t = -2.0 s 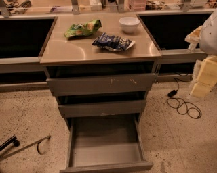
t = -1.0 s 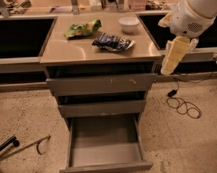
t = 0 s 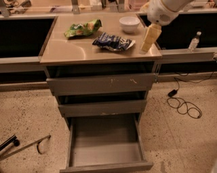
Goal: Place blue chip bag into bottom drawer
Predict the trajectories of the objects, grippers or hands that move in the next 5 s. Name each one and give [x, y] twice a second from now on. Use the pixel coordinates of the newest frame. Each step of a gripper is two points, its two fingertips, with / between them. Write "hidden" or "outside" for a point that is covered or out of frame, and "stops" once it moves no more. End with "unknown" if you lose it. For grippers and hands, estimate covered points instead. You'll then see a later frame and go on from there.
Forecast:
blue chip bag: [113, 43] [113, 43] [113, 43] [113, 43] [113, 43] [113, 43] [113, 43] [114, 44] [116, 46] [121, 50] [124, 60]
robot gripper: [143, 53]/[142, 45] [135, 48]/[134, 41] [126, 50]/[126, 42] [117, 53]/[118, 43] [115, 55]/[116, 44] [113, 58]/[114, 45] [112, 59]/[113, 45] [113, 58]/[114, 48] [114, 55]/[115, 50] [118, 56]/[118, 51] [120, 66]/[118, 58]

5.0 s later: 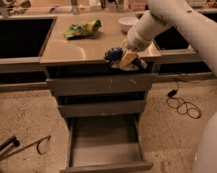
blue chip bag: [124, 60] [124, 59] [121, 67] [117, 79] [110, 93] [101, 109] [98, 118] [97, 136] [95, 143] [96, 144] [94, 142]
robot gripper: [120, 66]/[118, 58] [120, 65]/[118, 57] [116, 72]/[115, 64] [111, 83]/[111, 74] [104, 97]/[104, 87] [96, 113]/[96, 102] [93, 121]/[94, 110] [92, 139]/[93, 131] [90, 145]/[92, 138] [90, 145]/[92, 138] [88, 144]/[90, 137]

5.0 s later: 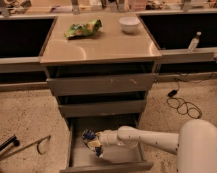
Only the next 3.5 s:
blue chip bag: [94, 142] [94, 136] [97, 133] [100, 136] [101, 138] [101, 138] [102, 138] [101, 141]
robot gripper: [88, 144]/[90, 137] [88, 137]/[90, 131] [92, 133]/[94, 128] [96, 136]/[97, 131] [96, 137]/[98, 133] [97, 138]/[98, 133] [97, 138]/[98, 133] [95, 141]/[97, 130]

